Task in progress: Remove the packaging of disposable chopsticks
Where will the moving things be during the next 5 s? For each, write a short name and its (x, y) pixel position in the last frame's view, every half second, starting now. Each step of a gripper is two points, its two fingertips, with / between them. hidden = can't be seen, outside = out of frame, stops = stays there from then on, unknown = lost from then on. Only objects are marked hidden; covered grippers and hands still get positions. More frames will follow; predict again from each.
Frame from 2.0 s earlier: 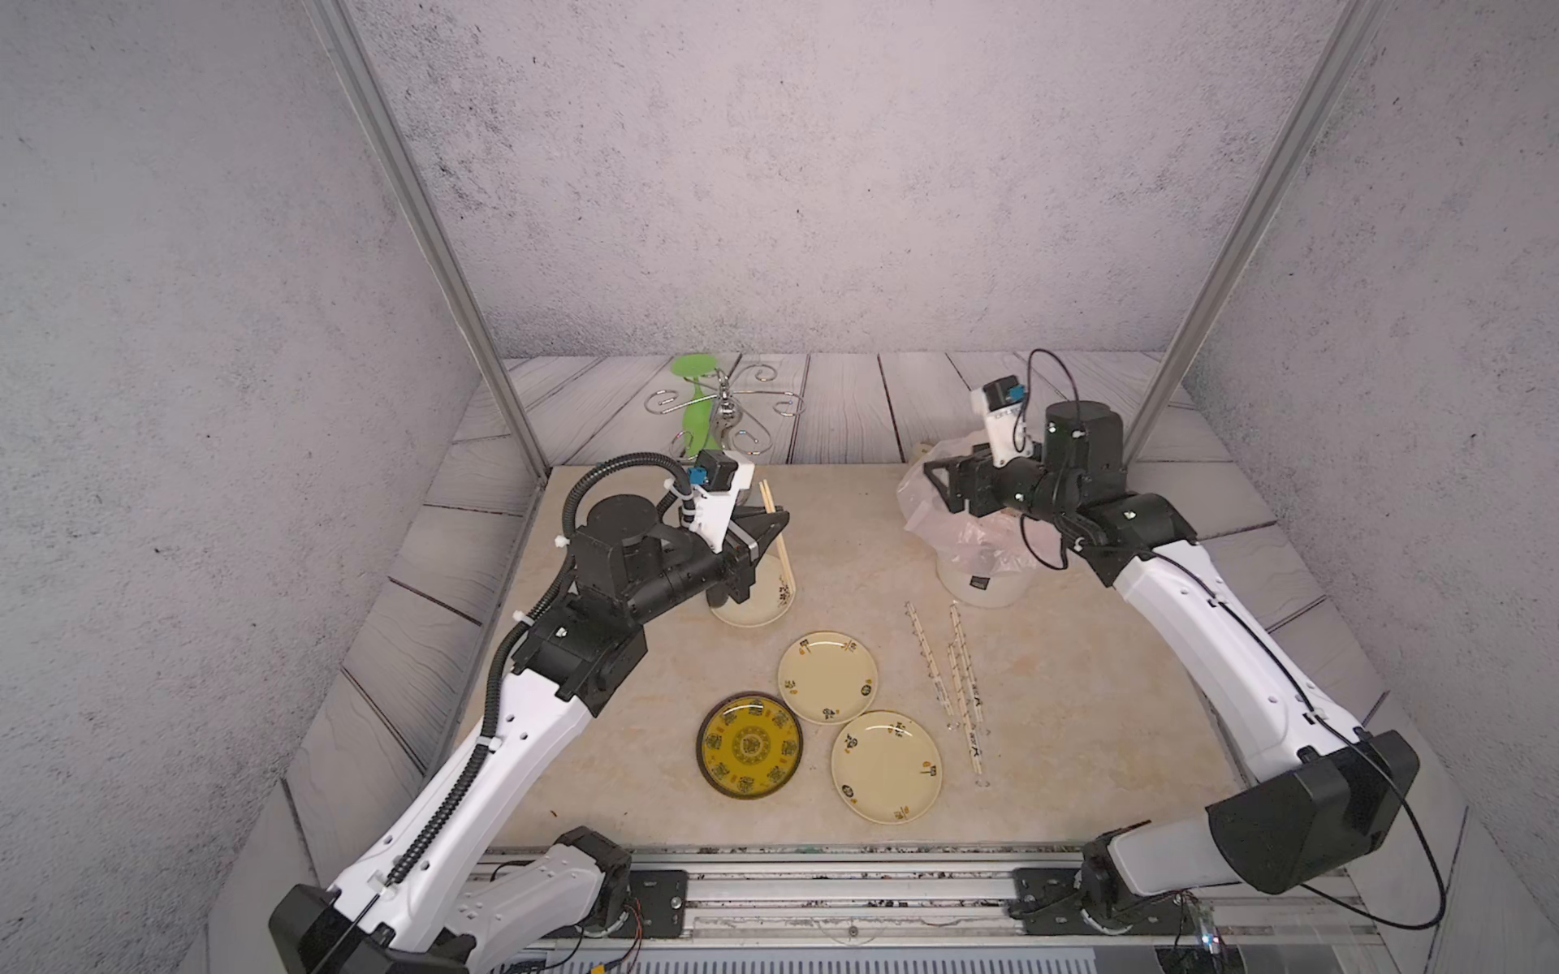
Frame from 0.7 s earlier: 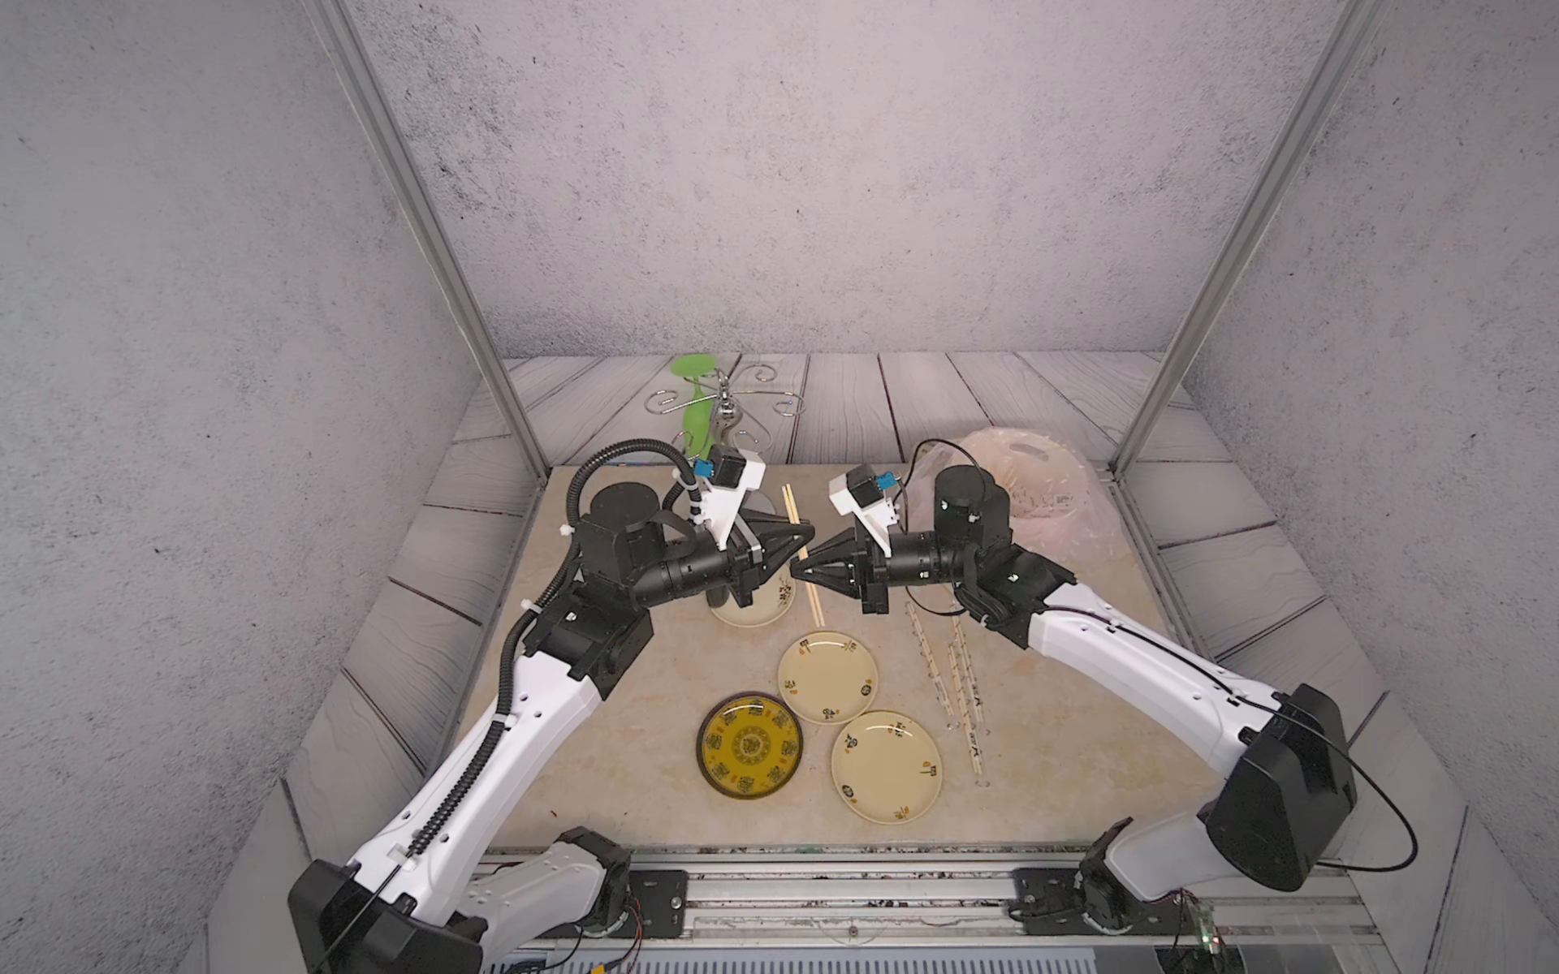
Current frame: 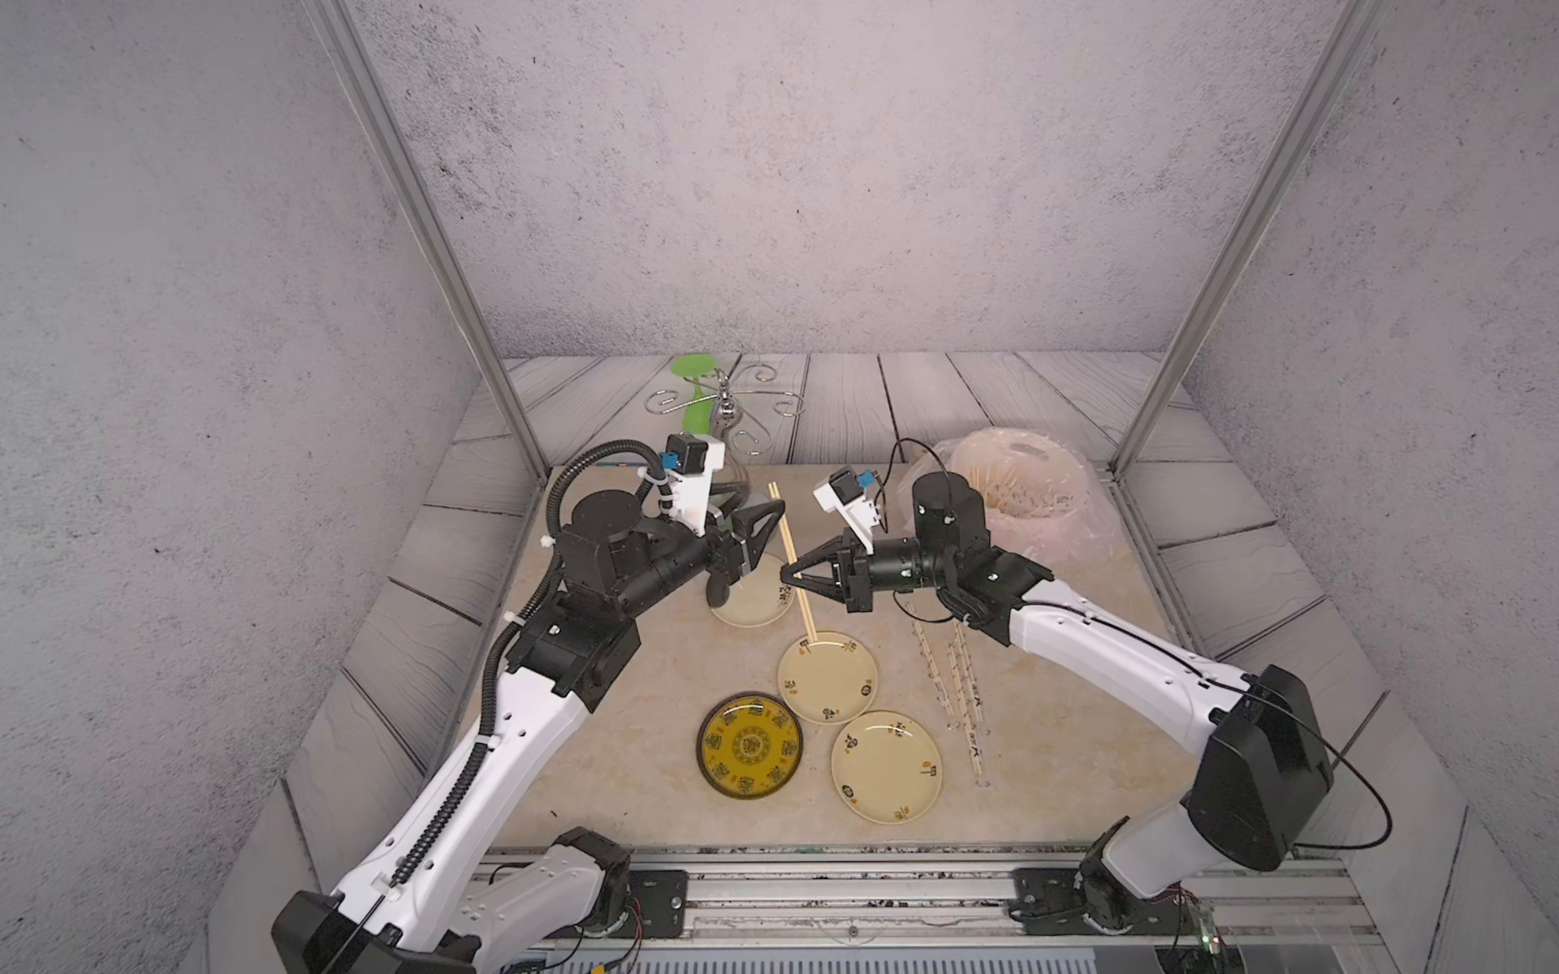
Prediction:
bare wooden chopstick: (796, 565) (779, 575) (767, 573) (760, 576) (758, 583) (759, 590) (754, 592) (750, 593) (745, 594) (702, 614) (684, 616)
bare wooden chopstick: (792, 565) (775, 575) (762, 573) (755, 576) (753, 583) (754, 590) (749, 592) (745, 593) (743, 594) (692, 611) (663, 616)
robot's left gripper: (749, 487)/(783, 505) (706, 480)/(748, 490) (679, 481)/(725, 488) (671, 479)/(718, 486) (670, 479)/(717, 486) (669, 479)/(716, 486) (662, 477)/(709, 484) (669, 479)/(716, 488) (659, 477)/(709, 485) (658, 477)/(708, 485) (644, 487)/(690, 491)
robot's right gripper: (781, 577)/(781, 575) (764, 585)/(765, 585) (755, 584)/(756, 584) (743, 580)/(745, 580) (744, 591)/(746, 591) (744, 602)/(747, 602) (739, 597)/(741, 597) (738, 602)/(740, 602) (732, 596)/(736, 597) (734, 598)/(739, 599) (740, 606)/(745, 608)

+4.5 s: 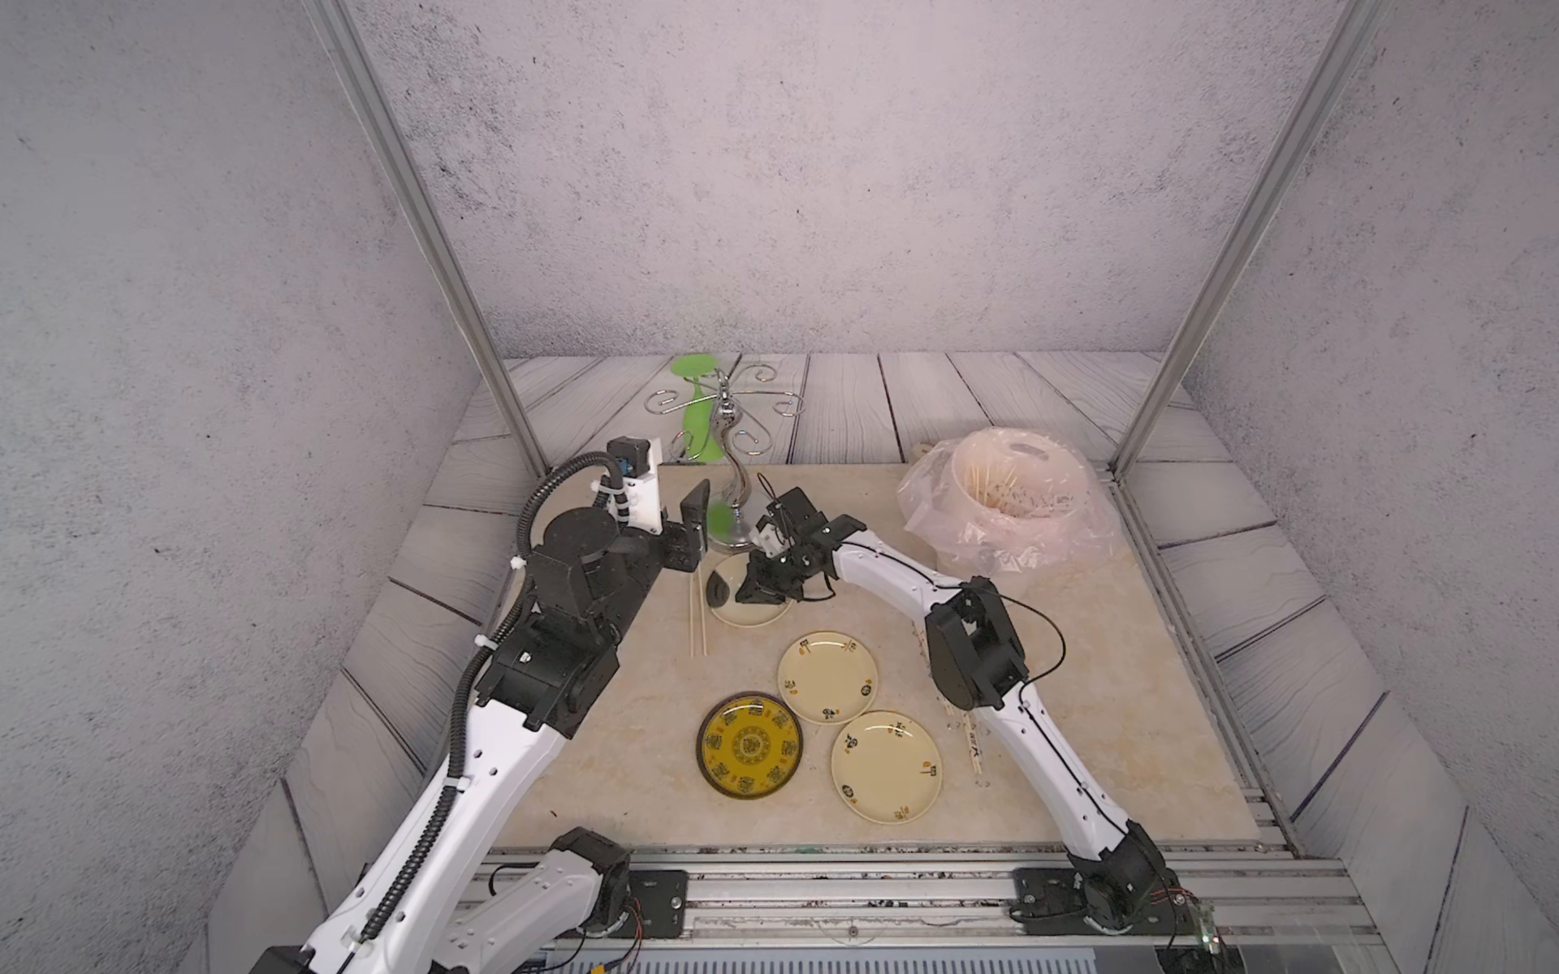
bare wooden chopstick: (702, 614) (684, 616) (666, 618) (663, 618) (663, 618) (663, 618) (663, 618) (665, 615) (698, 606) (730, 602) (737, 605)
bare wooden chopstick: (692, 611) (663, 616) (634, 620) stops
robot's left gripper: (658, 477)/(708, 485) (644, 487)/(690, 491) (609, 582)/(644, 577) (649, 608)/(665, 606) (655, 615)/(669, 613) (663, 623)/(672, 622) (666, 623)/(669, 623) (665, 624)/(668, 623) (701, 609)/(704, 608) (728, 606)/(731, 605) (740, 607)/(743, 606)
robot's right gripper: (734, 598)/(739, 599) (740, 606)/(745, 608) (759, 580)/(766, 581) (787, 599)/(795, 599) (796, 614)/(803, 614) (796, 616)/(804, 615) (798, 620)/(805, 620) stops

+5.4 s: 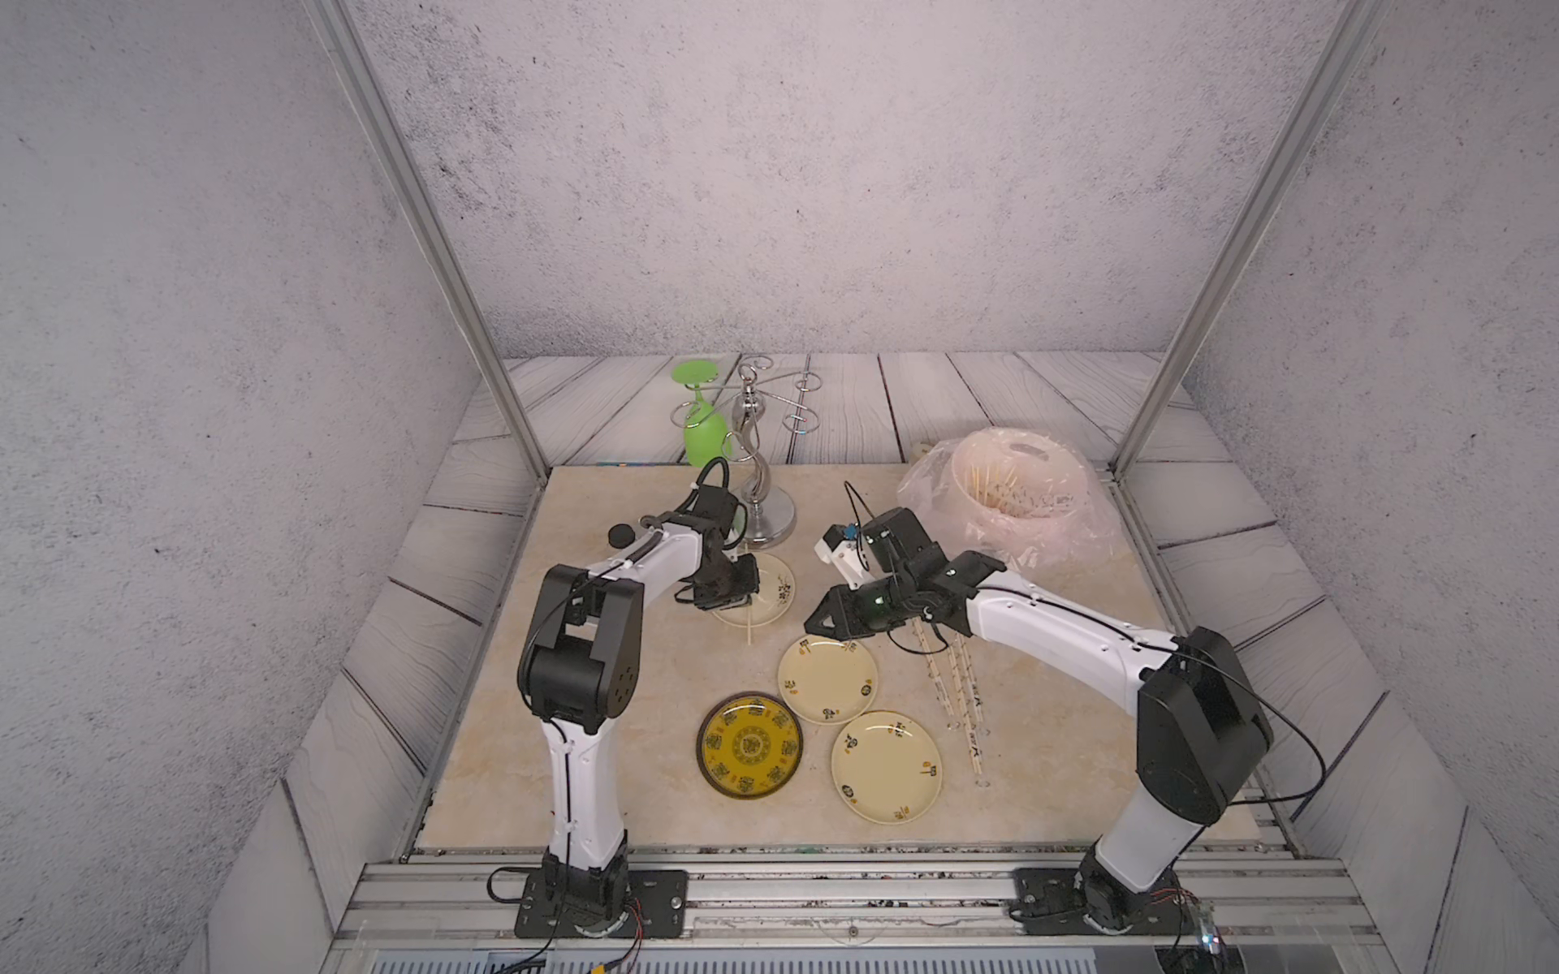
robot's left gripper: (750, 603)/(753, 603) (752, 602)/(754, 601) (747, 601)/(760, 597) (740, 598)/(755, 594) (698, 603)/(709, 601) (636, 621)/(653, 621) (626, 625)/(639, 624) (633, 628)/(638, 628) (638, 630)/(641, 630) (653, 625)/(655, 624) (657, 624)/(668, 621)

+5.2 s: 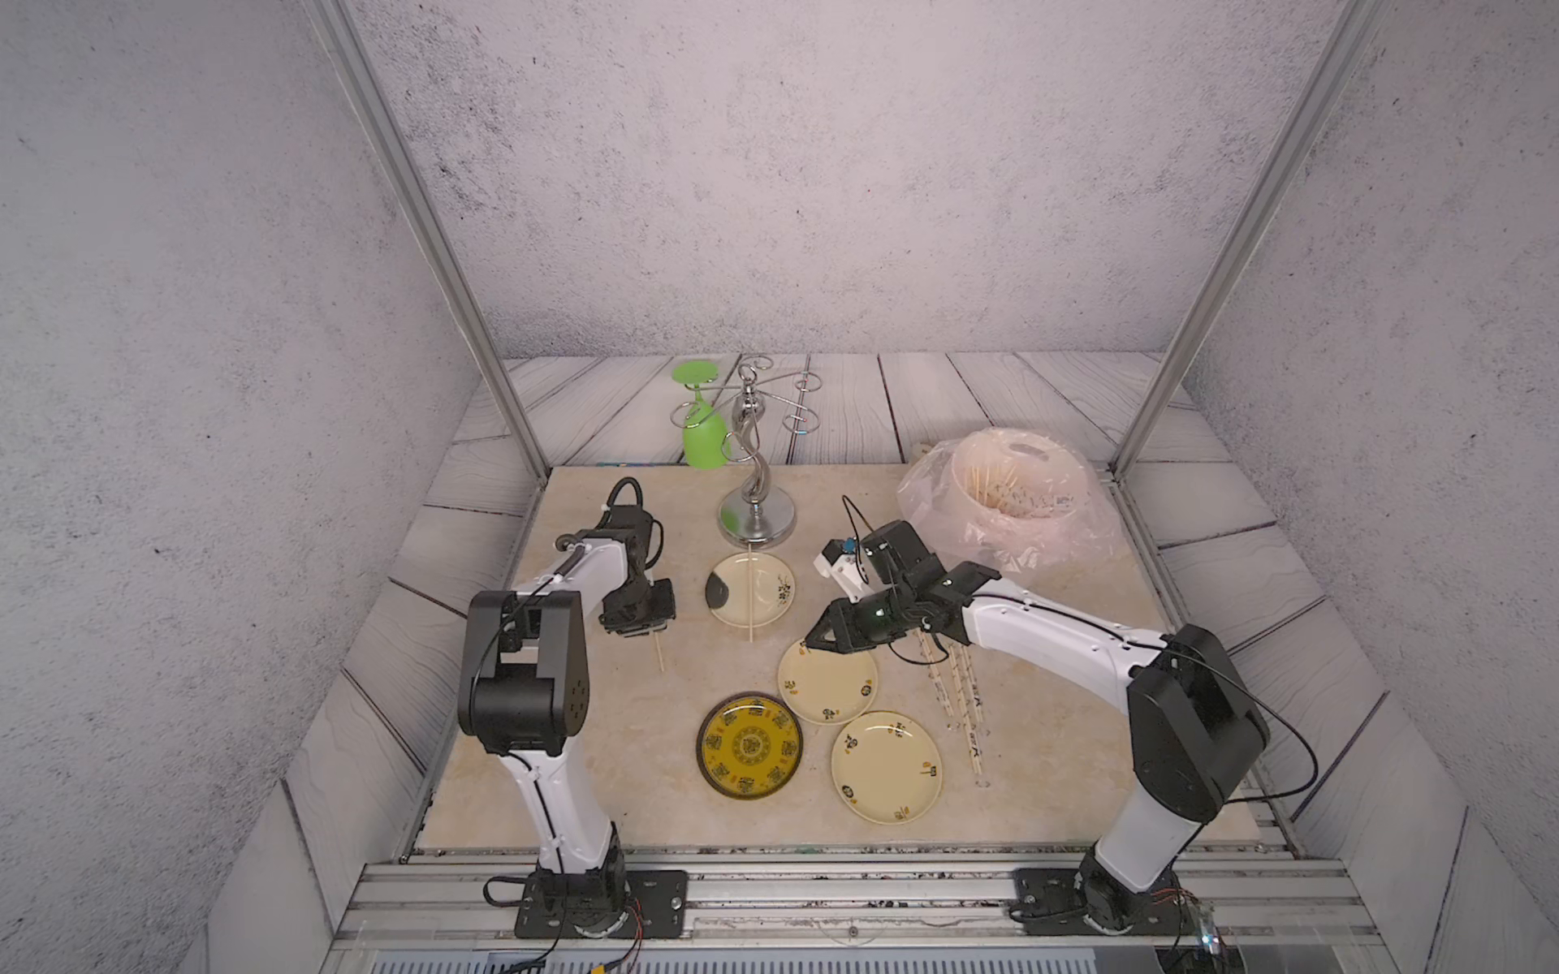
bare wooden chopstick: (655, 626) (650, 623) (650, 623) (681, 614) (712, 603) (725, 597) (730, 593) stops
robot's left gripper: (650, 632)/(663, 629) (651, 630)/(657, 629) (652, 632)/(655, 632) (672, 621)/(675, 620) (721, 609)/(724, 608) (731, 599)/(734, 598) (736, 592)/(739, 591) (740, 595)/(742, 595) (743, 599)/(745, 598) (741, 599)/(749, 596) (735, 587)/(747, 584)

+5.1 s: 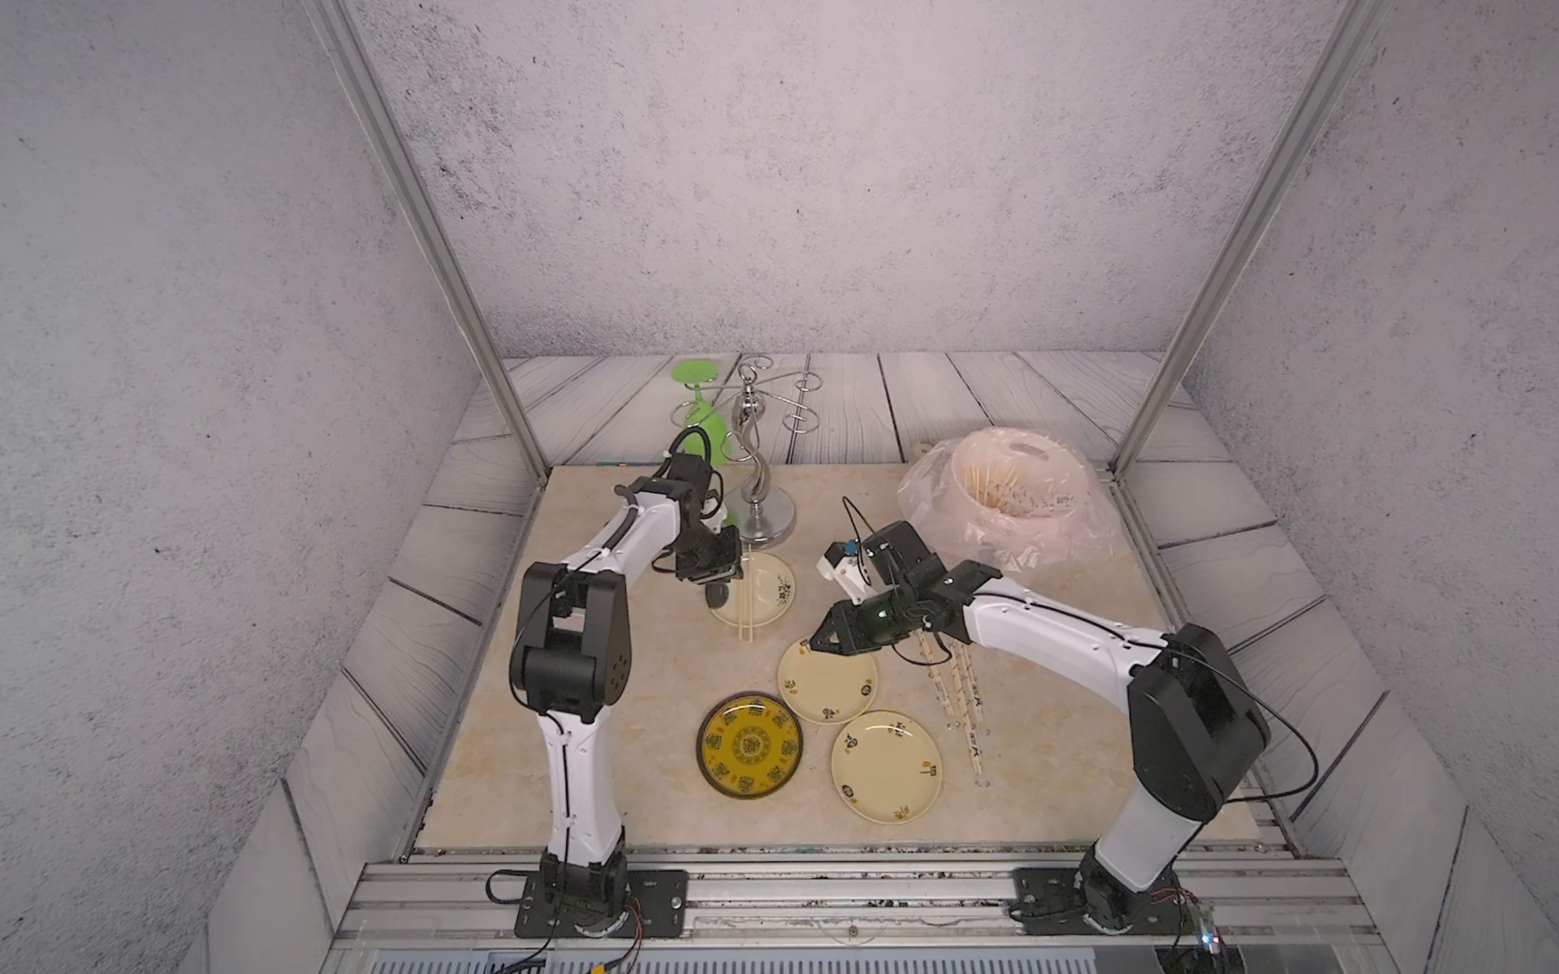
chopstick pair in clear wrapper: (965, 716) (965, 716) (965, 716) (965, 716) (964, 716) (961, 714) (957, 711) (954, 708) (943, 690) (928, 662) (900, 619)
robot's left gripper: (733, 580)/(746, 577) (724, 595)/(737, 592) (732, 577)/(745, 575) (765, 582)/(776, 590) (768, 578)/(779, 587) (758, 581)/(770, 589) (753, 581)/(767, 590) (753, 581)/(767, 590) (759, 570)/(774, 579) (793, 531)/(813, 548) (785, 525)/(808, 546)
robot's right gripper: (811, 645)/(821, 644) (861, 636)/(873, 634) (953, 701)/(976, 699) (978, 751)/(1015, 756) (978, 761)/(1015, 764) (976, 769)/(1004, 769) (969, 759)/(983, 759) (973, 758)/(977, 759) (977, 736)/(980, 737) (938, 728)/(941, 727) (912, 678)/(913, 676)

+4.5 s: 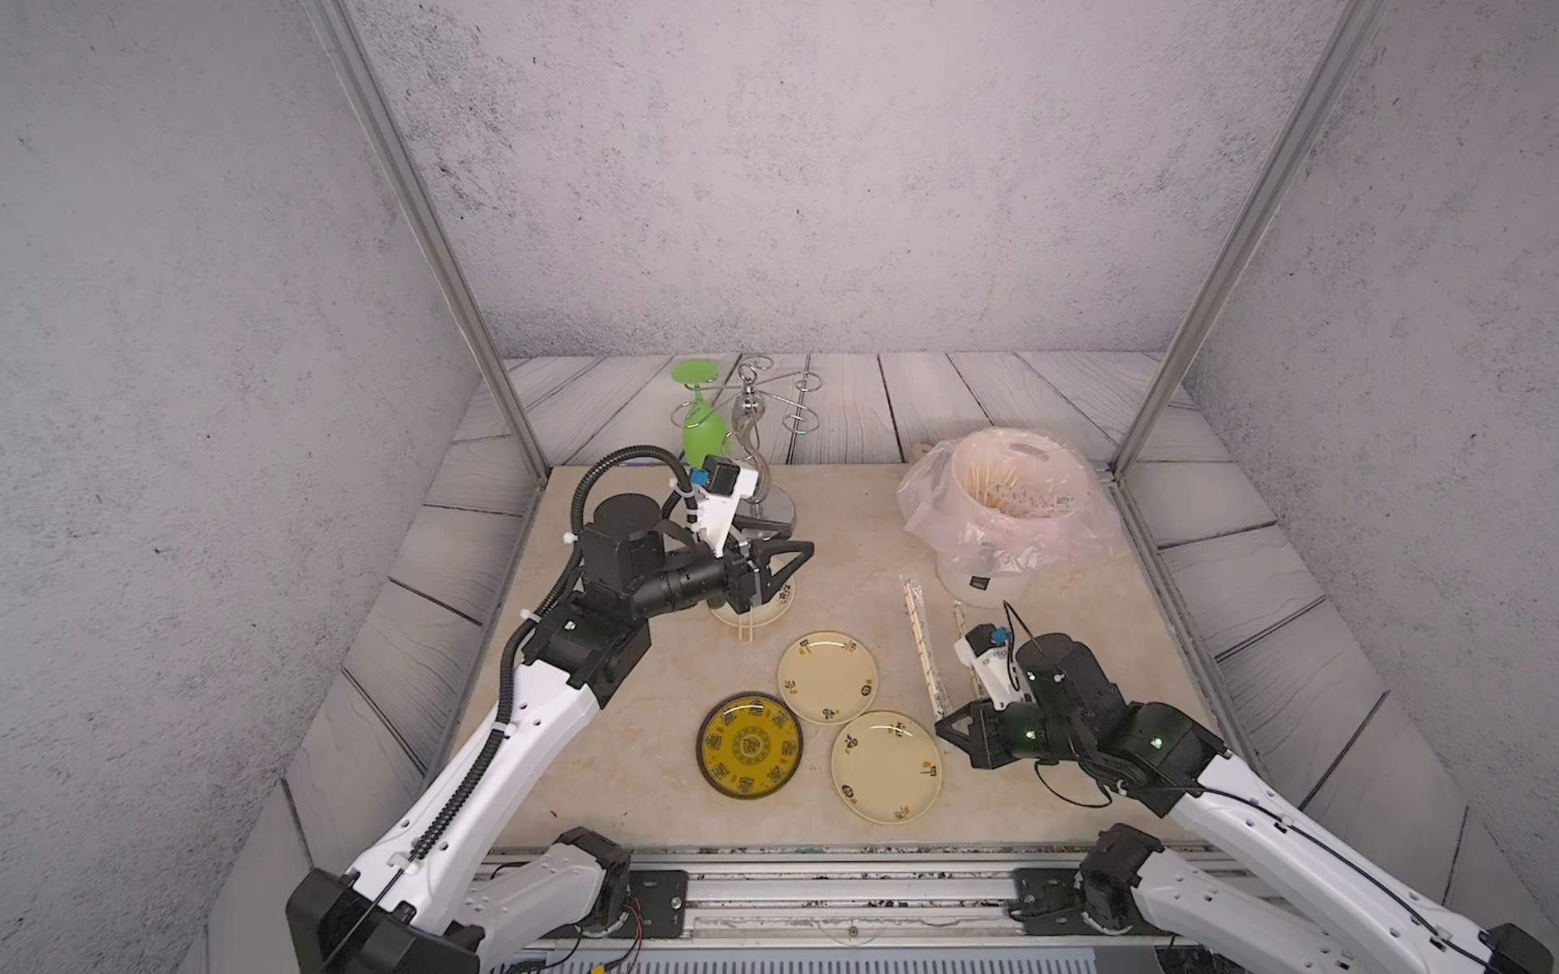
chopstick pair in clear wrapper: (928, 662) (900, 619) (867, 584) (847, 589) (846, 598) (850, 601) (847, 600) (845, 606) (845, 616) (841, 623) (820, 617)
robot's left gripper: (793, 531)/(813, 548) (785, 525)/(808, 546) (803, 515)/(818, 529) (825, 512)/(832, 519) (828, 515)/(830, 517) (831, 521)/(832, 522) (827, 515)/(828, 517) (814, 511)/(823, 526) (820, 521)/(821, 523) (812, 528)/(814, 530) (792, 511)/(794, 512)
robot's right gripper: (938, 728)/(941, 727) (912, 678)/(913, 676) (886, 660)/(887, 658) (865, 660)/(866, 658) (856, 676)/(866, 640) (846, 660)/(848, 640) (839, 657)/(839, 655) (839, 666)/(839, 664) (839, 682)/(839, 679) (839, 694)/(838, 692) (813, 685)/(814, 684)

